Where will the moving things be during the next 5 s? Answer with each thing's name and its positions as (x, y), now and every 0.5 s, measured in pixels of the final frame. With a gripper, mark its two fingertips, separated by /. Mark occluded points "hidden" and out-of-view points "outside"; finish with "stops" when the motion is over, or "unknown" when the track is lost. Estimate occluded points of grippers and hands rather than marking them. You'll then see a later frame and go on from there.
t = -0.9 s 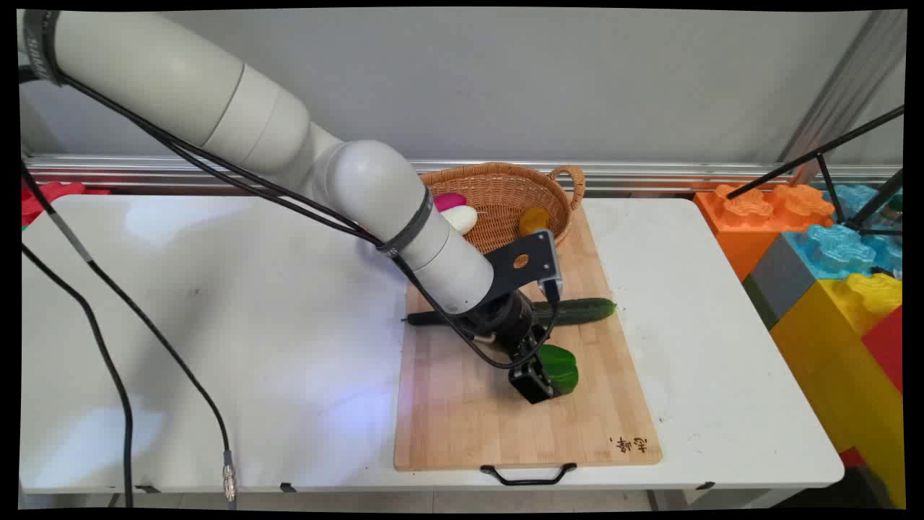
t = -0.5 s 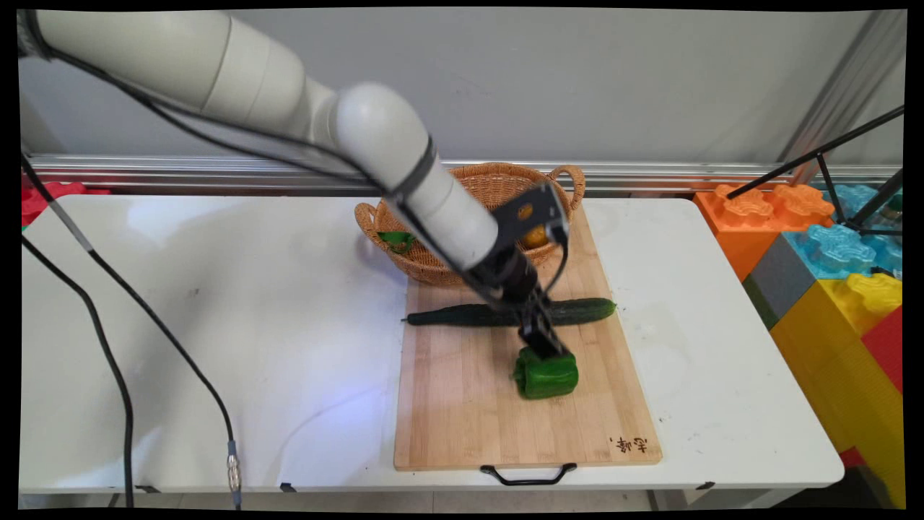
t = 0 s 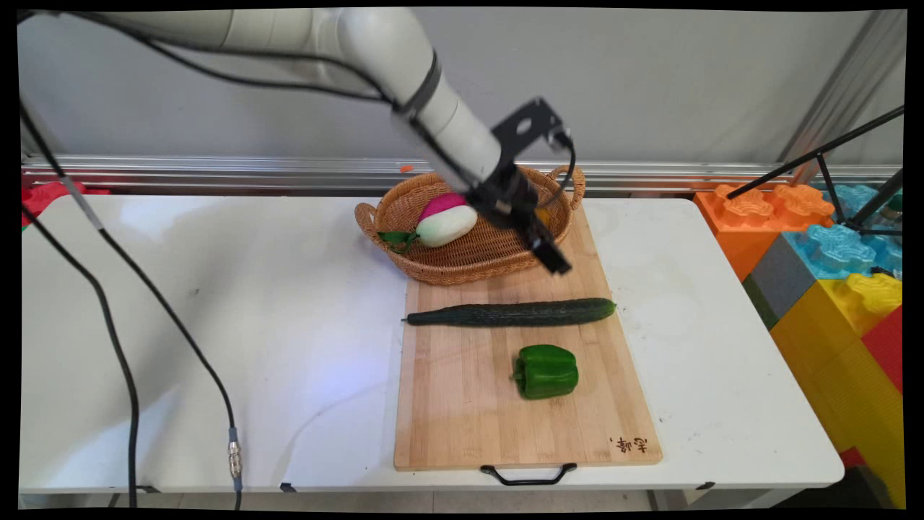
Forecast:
yellow-brown potato: (534, 225) (534, 225) (534, 225) (534, 225) (533, 227) (528, 225) (522, 223) (531, 201) (517, 191) (469, 235) (433, 306)
black robot gripper: (563, 272)/(554, 250) (566, 218)/(557, 200) (562, 209)/(553, 192) (554, 212)/(544, 195) (548, 222)/(534, 205) (545, 230)/(524, 212) (538, 228)/(518, 211) (543, 208)/(529, 193) (524, 205)/(515, 186) (470, 255)/(464, 225) (428, 332)/(425, 290)

